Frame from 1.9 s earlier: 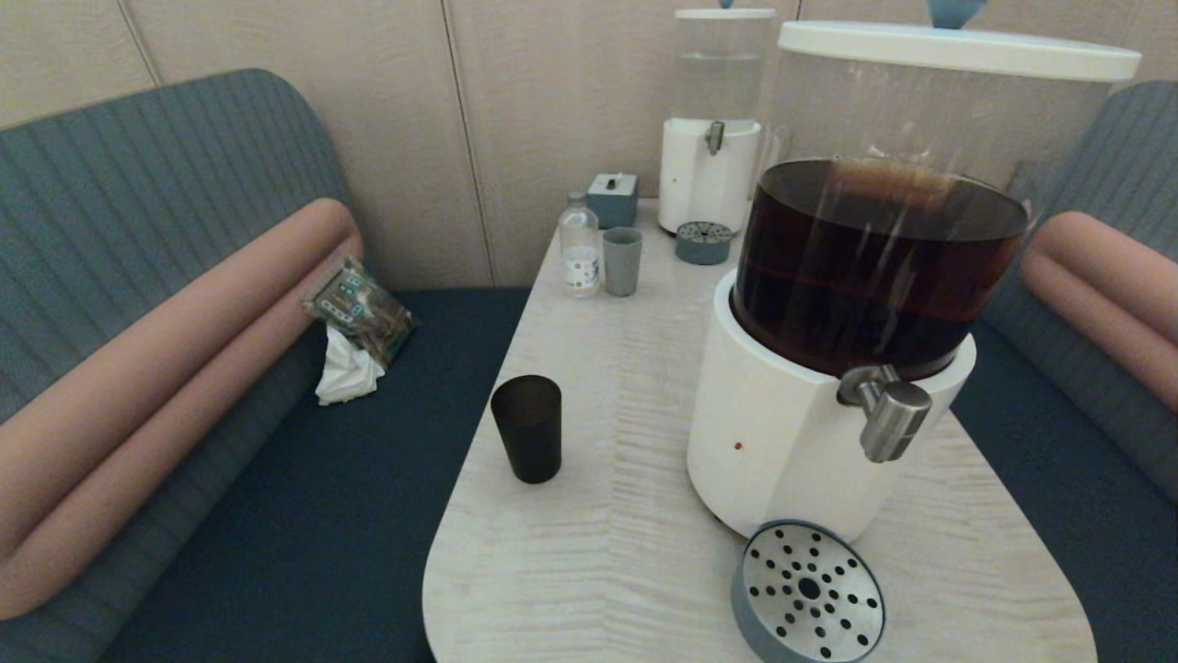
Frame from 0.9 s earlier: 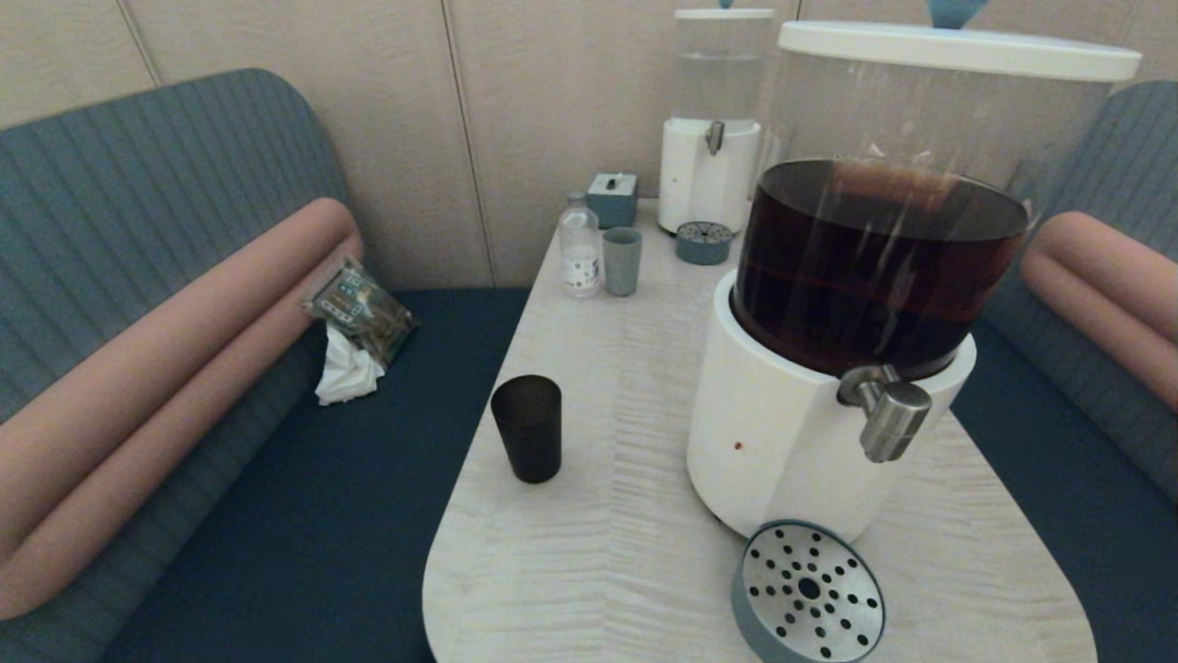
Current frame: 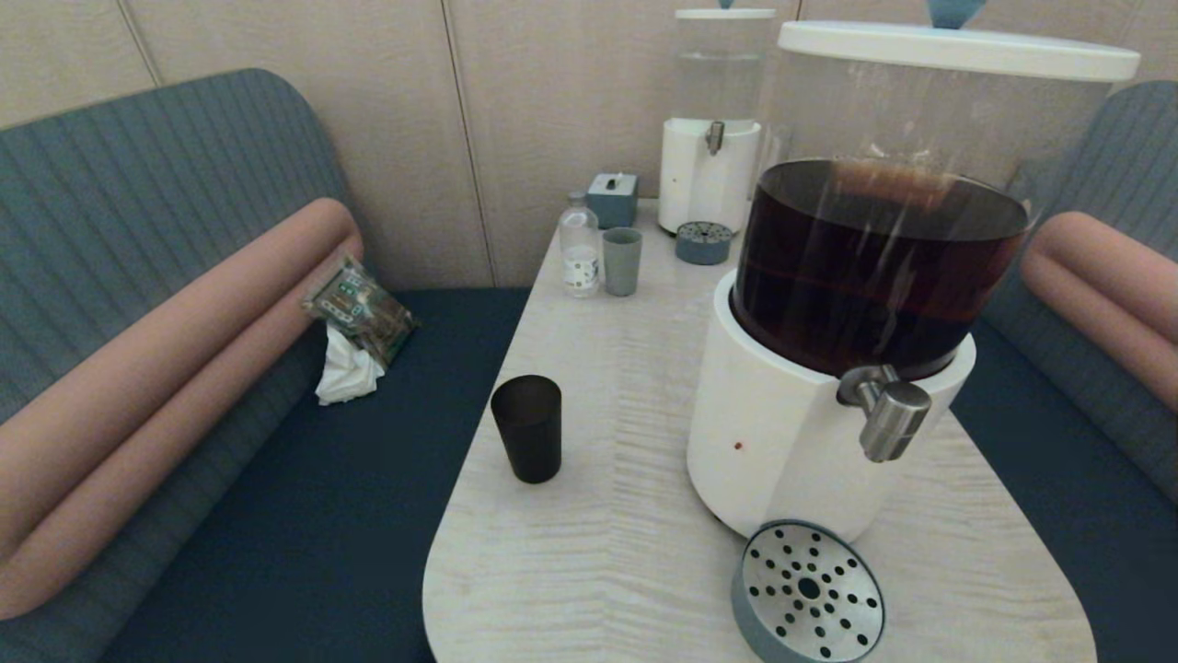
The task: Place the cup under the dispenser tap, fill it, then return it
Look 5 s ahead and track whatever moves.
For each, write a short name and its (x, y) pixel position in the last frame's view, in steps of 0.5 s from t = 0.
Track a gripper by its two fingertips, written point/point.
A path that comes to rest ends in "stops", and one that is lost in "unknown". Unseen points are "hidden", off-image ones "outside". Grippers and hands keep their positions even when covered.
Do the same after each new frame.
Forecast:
robot's left gripper: outside (165, 520)/(166, 522) (304, 446)/(305, 447) (349, 402)/(381, 429) (392, 428)/(433, 473) (422, 450)/(464, 497) (433, 435)/(476, 480) (456, 424)/(499, 468) (467, 408)/(510, 451) (476, 402)/(518, 443) (491, 402)/(532, 444)

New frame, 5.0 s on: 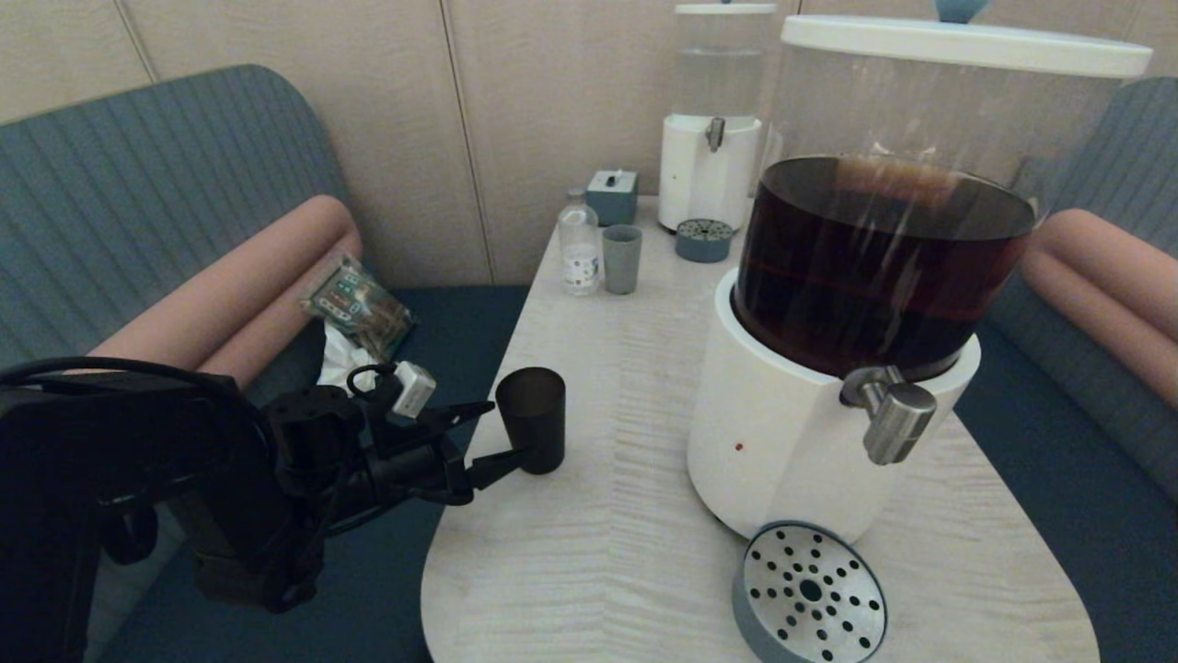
dark plastic cup: (532, 420) (532, 418) (532, 417) (532, 414) (529, 410) (528, 415) (527, 417) (561, 451) (653, 502) (730, 544) (786, 541)
robot's left gripper: (491, 402)/(532, 444) (510, 397)/(550, 442) (515, 389)/(556, 431) (517, 384)/(560, 425) (526, 393)/(552, 419) (529, 400)/(555, 422) (517, 394)/(550, 417) (551, 425)/(592, 457) (656, 471)/(701, 532) (721, 508)/(769, 580) (778, 504)/(829, 571)

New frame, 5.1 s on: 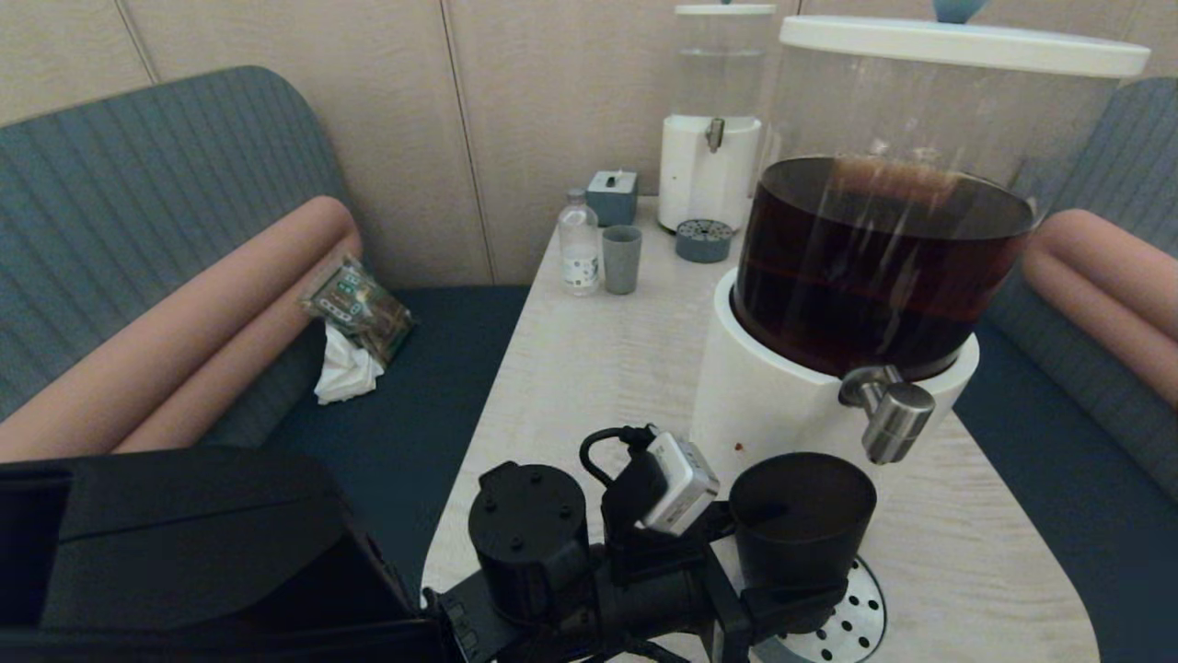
dark plastic cup: (801, 540) (808, 545) (813, 550) (817, 554) (821, 558) (827, 561) (833, 564) stops
robot's left gripper: (782, 505)/(832, 569) (789, 514)/(836, 573) (795, 519)/(840, 575) (802, 520)/(847, 576) (805, 521)/(849, 577) (807, 523)/(852, 580) (799, 519)/(859, 596) (798, 511)/(873, 608) (790, 517)/(869, 624) (771, 531)/(852, 649) (752, 549)/outside

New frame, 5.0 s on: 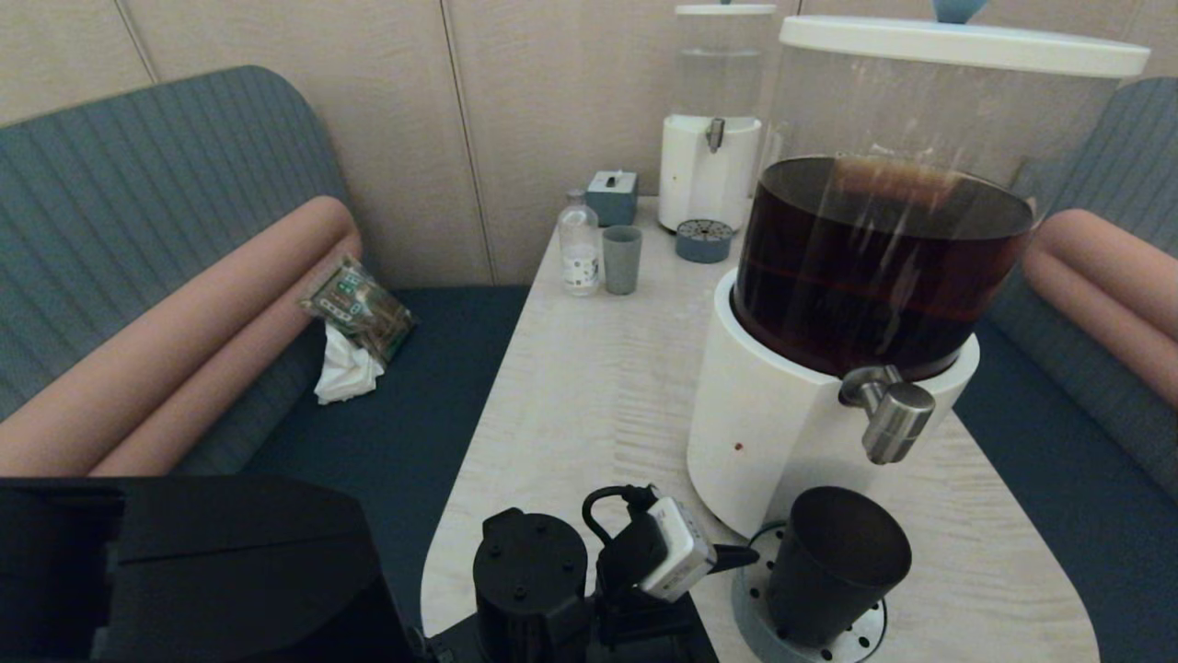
robot's left gripper: (752, 549)/outside (733, 562)/outside (757, 596)/(786, 645) (790, 608)/(791, 611) (802, 597)/(804, 600) (814, 589)/(816, 591) (798, 608)/(800, 610) (630, 435)/(632, 436) (397, 279)/(398, 280) (19, 189)/(21, 190) outside

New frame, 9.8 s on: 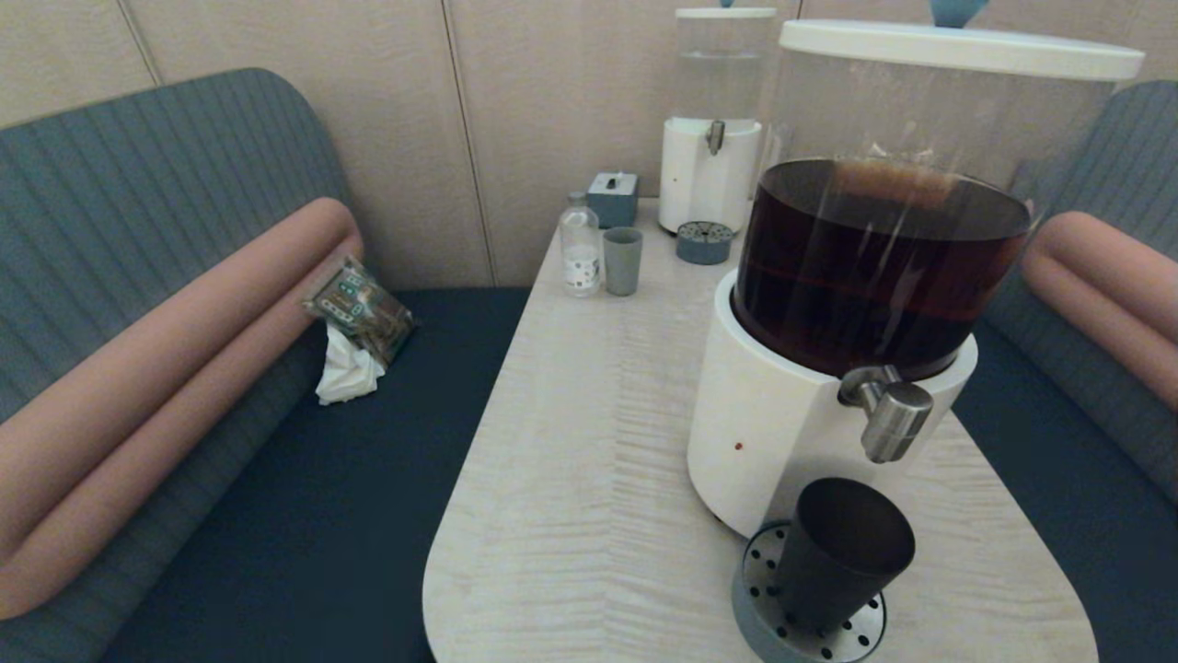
robot's right gripper: outside (1136, 255)/(1138, 256) (1103, 305)/(1105, 305) (1091, 306)/(1093, 307) (1077, 311)/(1079, 311) (1036, 342)/(1038, 342) (1009, 357)/(1011, 356) (950, 349)/(952, 348) (948, 370)/(950, 369) (942, 391)/(944, 390) (937, 393)/(938, 392)

